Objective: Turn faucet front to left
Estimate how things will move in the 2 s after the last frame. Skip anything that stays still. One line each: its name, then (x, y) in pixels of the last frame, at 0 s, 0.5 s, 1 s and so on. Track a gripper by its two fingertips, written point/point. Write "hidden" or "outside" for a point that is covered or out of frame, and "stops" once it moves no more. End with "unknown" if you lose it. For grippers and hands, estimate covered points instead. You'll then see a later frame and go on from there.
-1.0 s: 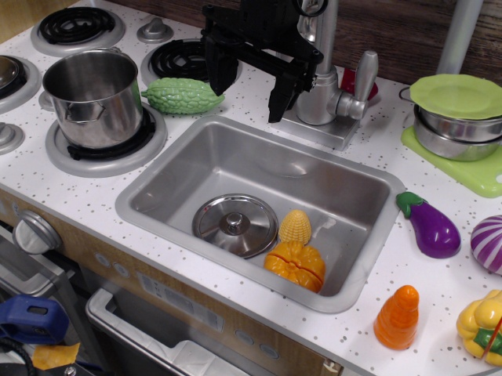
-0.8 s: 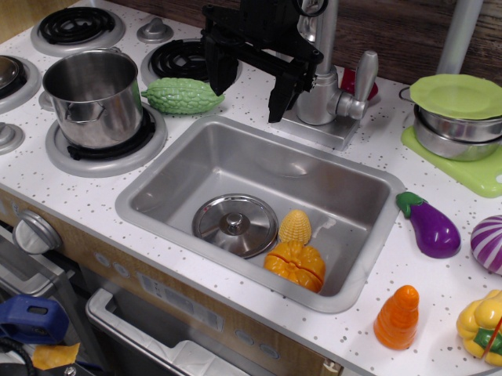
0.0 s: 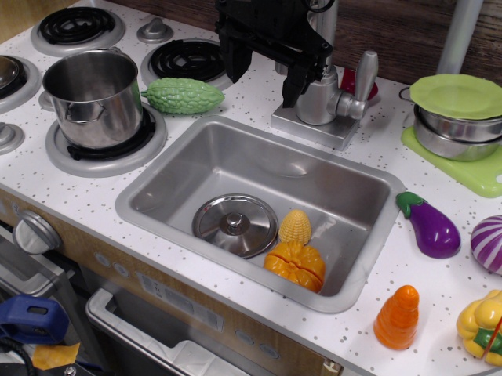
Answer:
silver faucet: (316, 68) (313, 65) (311, 62) stops
black gripper: (234, 81)/(287, 107) (238, 62)/(282, 81) (236, 51)/(262, 62) (224, 36)/(243, 47) (224, 52)/(233, 58)

